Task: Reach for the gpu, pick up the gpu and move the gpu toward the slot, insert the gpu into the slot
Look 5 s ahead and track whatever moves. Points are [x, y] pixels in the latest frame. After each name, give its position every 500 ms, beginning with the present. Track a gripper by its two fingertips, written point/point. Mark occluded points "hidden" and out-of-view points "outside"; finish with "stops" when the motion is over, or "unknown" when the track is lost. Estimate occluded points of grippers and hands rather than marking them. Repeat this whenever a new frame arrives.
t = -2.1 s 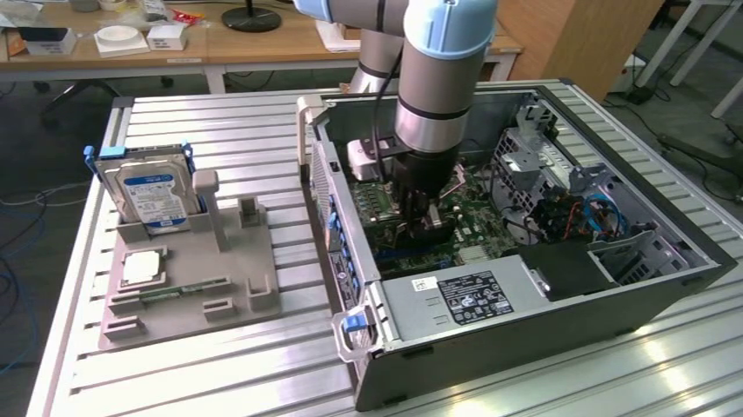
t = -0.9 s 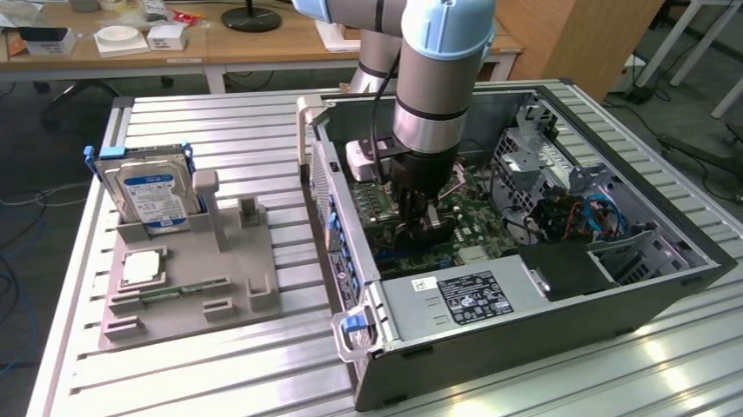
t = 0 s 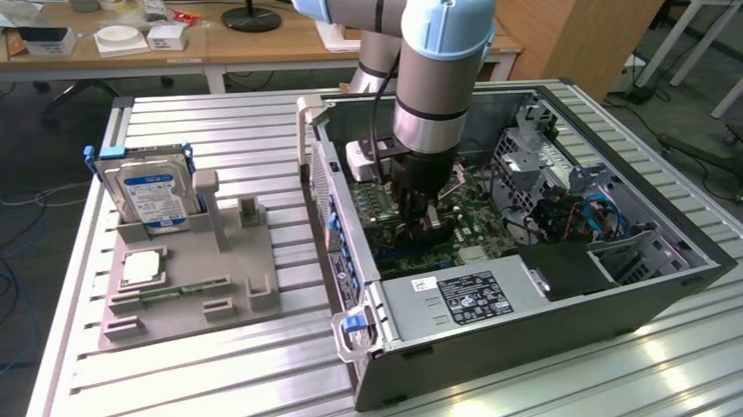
gripper: [404, 236]/[408, 245] [404, 237]/[408, 246] [404, 237]/[408, 246] [404, 237]/[408, 246] [403, 236]/[407, 247] [403, 233]/[409, 245] [404, 229]/[410, 241] [406, 224]/[412, 237] [407, 221]/[413, 233] [408, 216]/[414, 228] [409, 213]/[415, 226]

